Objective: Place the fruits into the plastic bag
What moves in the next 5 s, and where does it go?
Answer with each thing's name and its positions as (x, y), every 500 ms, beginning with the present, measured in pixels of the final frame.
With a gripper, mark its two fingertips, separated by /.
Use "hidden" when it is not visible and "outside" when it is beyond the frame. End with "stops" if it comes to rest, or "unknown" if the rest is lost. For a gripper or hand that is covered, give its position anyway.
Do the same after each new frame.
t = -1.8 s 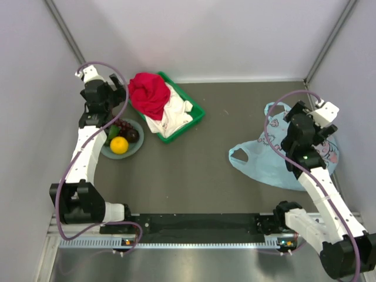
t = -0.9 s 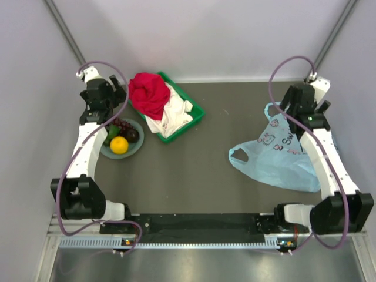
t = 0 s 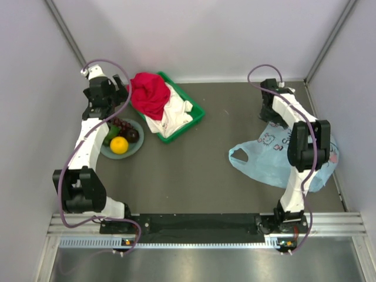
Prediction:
light blue plastic bag: (288, 154) (289, 157) (273, 141) (257, 125) (246, 121) (241, 122) (240, 122) (238, 122) (233, 122) (230, 120) (229, 118)
robot's left gripper: (105, 101)/(124, 92) (106, 101)/(125, 92) (113, 98)/(131, 90) (146, 89)/(161, 89) (184, 97)/(195, 101) (188, 99)/(201, 103) (198, 103)/(198, 103) (197, 98)/(197, 98) (199, 92)/(199, 92) (199, 92)/(199, 92) (197, 89)/(197, 89)
robot's right gripper: (268, 122)/(285, 128) (270, 129)/(280, 132) (269, 125)/(269, 125) (251, 92)/(251, 92) (236, 92)/(236, 92) (231, 94)/(231, 94) (231, 93)/(231, 93) (229, 96)/(242, 94) (226, 116)/(242, 113) (211, 134)/(227, 129) (200, 137)/(216, 129)

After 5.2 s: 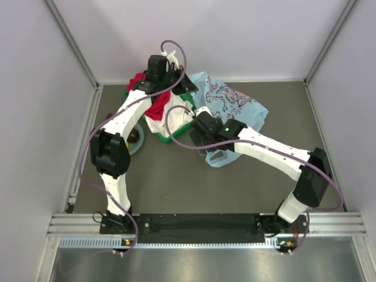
light blue plastic bag: (229, 116) (227, 115) (225, 108) (232, 107) (236, 110) (235, 113) (235, 112) (238, 107) (238, 107) (232, 114) (231, 111)
robot's left gripper: (197, 89)/(197, 89) (195, 87)/(195, 87) (185, 91)/(185, 91) (192, 90)/(192, 90) (199, 89)/(199, 89) (200, 85)/(200, 85) (201, 83)/(201, 83) (212, 84)/(212, 84) (212, 74)/(212, 74) (208, 73)/(208, 73) (205, 89)/(205, 89)
robot's right gripper: (204, 149)/(220, 140) (214, 150)/(217, 148) (241, 100)/(242, 100) (269, 110)/(269, 110) (260, 87)/(275, 91) (204, 91)/(215, 90) (221, 106)/(230, 107) (218, 103)/(233, 104) (216, 127)/(230, 127) (232, 138)/(249, 137) (223, 113)/(239, 112)

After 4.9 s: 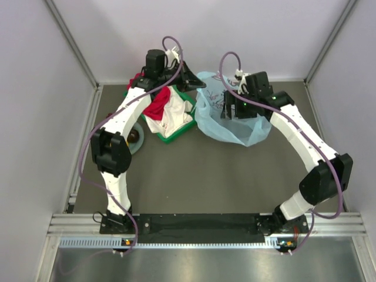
light blue plastic bag: (231, 111) (230, 110) (225, 116) (222, 120) (222, 120) (222, 120) (221, 121) (223, 121) (226, 116) stops
robot's left gripper: (205, 85)/(205, 85) (203, 91)/(203, 91) (203, 87)/(203, 87) (202, 86)/(202, 86) (202, 87)/(202, 87) (202, 88)/(202, 88) (202, 88)/(202, 88) (201, 87)/(201, 87) (193, 91)/(197, 88) (173, 88)/(189, 89) (110, 95)/(132, 89)
robot's right gripper: (222, 117)/(238, 116) (217, 99)/(233, 99) (223, 96)/(237, 97) (204, 123)/(218, 126) (195, 124)/(212, 122) (189, 124)/(207, 115) (180, 125)/(195, 114) (190, 130)/(198, 123) (205, 120)/(205, 120) (225, 105)/(225, 105) (223, 107)/(223, 107)

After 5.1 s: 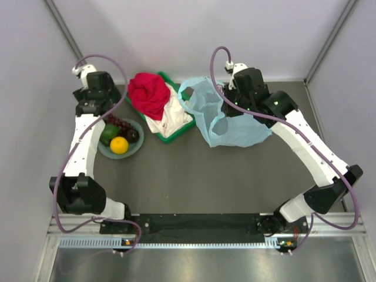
round green lime: (111, 131) (111, 131) (111, 131) (111, 131) (112, 131) (113, 131) (112, 128) (120, 114) (158, 93) (207, 86) (212, 100)
robot's left gripper: (93, 107)/(113, 97) (92, 132)/(106, 118) (102, 139)/(114, 124) (103, 139)/(114, 124) (105, 140)/(114, 125) (106, 138)/(115, 125) (104, 137)/(113, 124) (115, 119)/(127, 108) (158, 91)/(172, 85) (205, 86)/(217, 85) (207, 103)/(218, 103)
robot's right gripper: (222, 108)/(222, 108) (225, 107)/(225, 107) (227, 103)/(227, 103) (226, 102)/(226, 102) (226, 102)/(226, 102) (225, 103)/(225, 103) (225, 103)/(225, 103) (225, 103)/(225, 103) (226, 103)/(226, 103) (226, 102)/(226, 102) (226, 99)/(226, 99)

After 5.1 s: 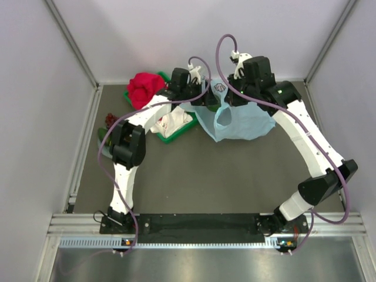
round green lime: (213, 103) (218, 112) (221, 120) (222, 125) (223, 127) stops
robot's left gripper: (209, 103)/(219, 104) (216, 113)/(226, 114) (215, 119)/(224, 120) (213, 122)/(224, 123) (209, 124)/(220, 125) (208, 99)/(219, 103) (169, 80)/(182, 81) (125, 88)/(142, 80) (100, 114)/(115, 99) (90, 142)/(102, 126) (98, 148)/(110, 135)
robot's right gripper: (226, 99)/(226, 99) (224, 99)/(224, 99) (223, 103)/(223, 103) (224, 106)/(224, 106) (225, 108)/(225, 108) (226, 107)/(226, 107) (227, 108)/(227, 108) stops

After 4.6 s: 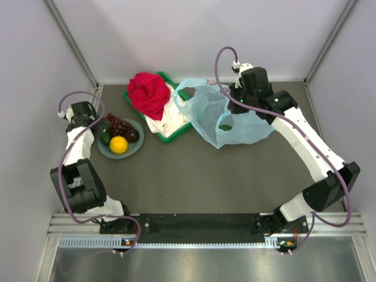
dark green avocado: (105, 137) (105, 137) (105, 138) (104, 138) (99, 137) (95, 129) (118, 106) (166, 97) (197, 102) (210, 110) (212, 118)
robot's left gripper: (92, 144)/(105, 129) (100, 147)/(111, 135) (100, 144)/(110, 134) (101, 143)/(110, 135) (94, 144)/(104, 136) (87, 136)/(96, 127) (105, 109)/(116, 101) (167, 95)/(178, 92) (197, 101)/(206, 100) (207, 112)/(216, 113) (210, 120)/(219, 121)

